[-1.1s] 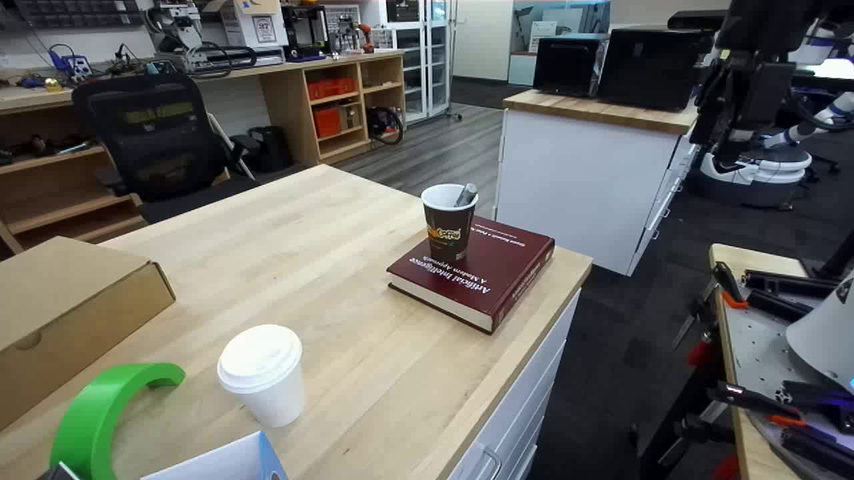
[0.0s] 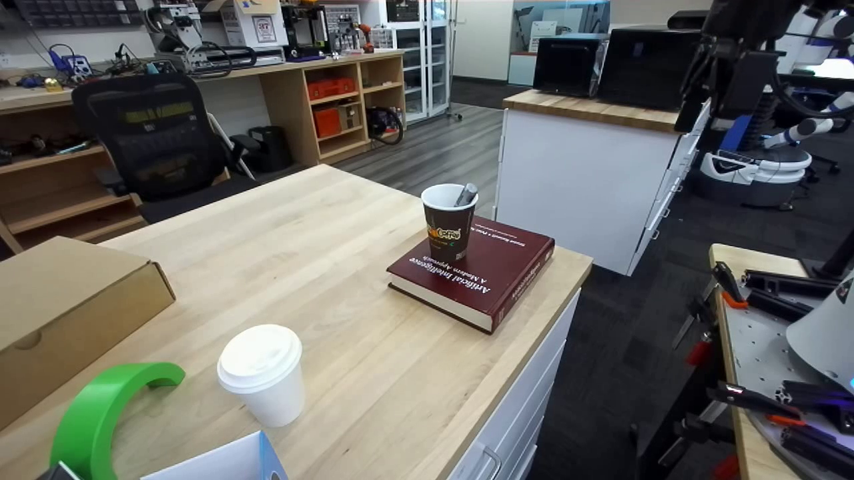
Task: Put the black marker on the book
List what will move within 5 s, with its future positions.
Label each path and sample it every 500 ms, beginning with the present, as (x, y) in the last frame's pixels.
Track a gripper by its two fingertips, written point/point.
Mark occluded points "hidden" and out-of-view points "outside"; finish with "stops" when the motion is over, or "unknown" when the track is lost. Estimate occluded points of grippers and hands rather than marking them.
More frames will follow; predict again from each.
gripper: (680, 131)/(702, 149) (632, 121)/(648, 141) (581, 114)/(593, 134) (544, 117)/(558, 141) (539, 118)/(552, 142) (521, 128)/(530, 152) (497, 140)/(500, 167) (476, 155)/(472, 181) (473, 176)/(467, 203) (469, 188)/(464, 211) (466, 196)/(463, 206)

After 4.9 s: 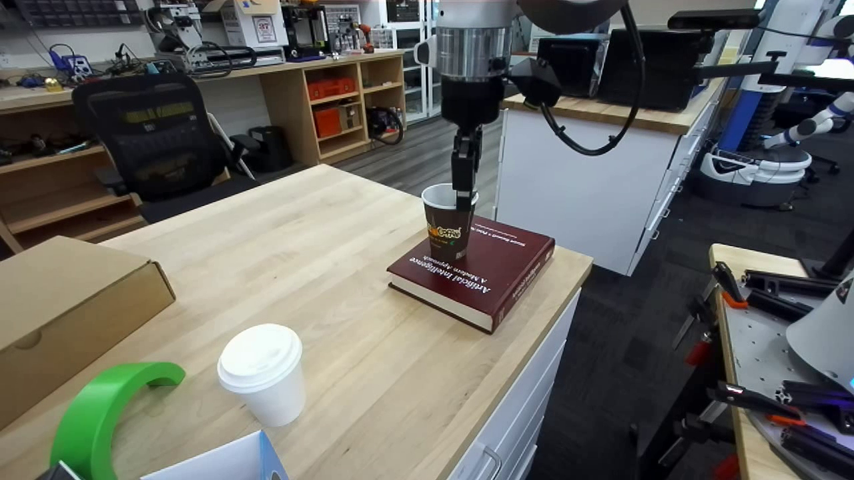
black and grey marker: (452, 219) (442, 213) (440, 182) (448, 141) (467, 128) (482, 146) (491, 175) (498, 203) (489, 203) (479, 204) (477, 209)
gripper: (467, 195)/(464, 208) (463, 195)/(461, 202) (460, 171)/(458, 178) (472, 114)/(470, 120) (491, 105)/(489, 110) (507, 128)/(503, 135) (514, 167)/(511, 174) (515, 184)/(512, 192) (505, 177)/(501, 184) (500, 184)/(496, 192) (503, 199)/(500, 207)

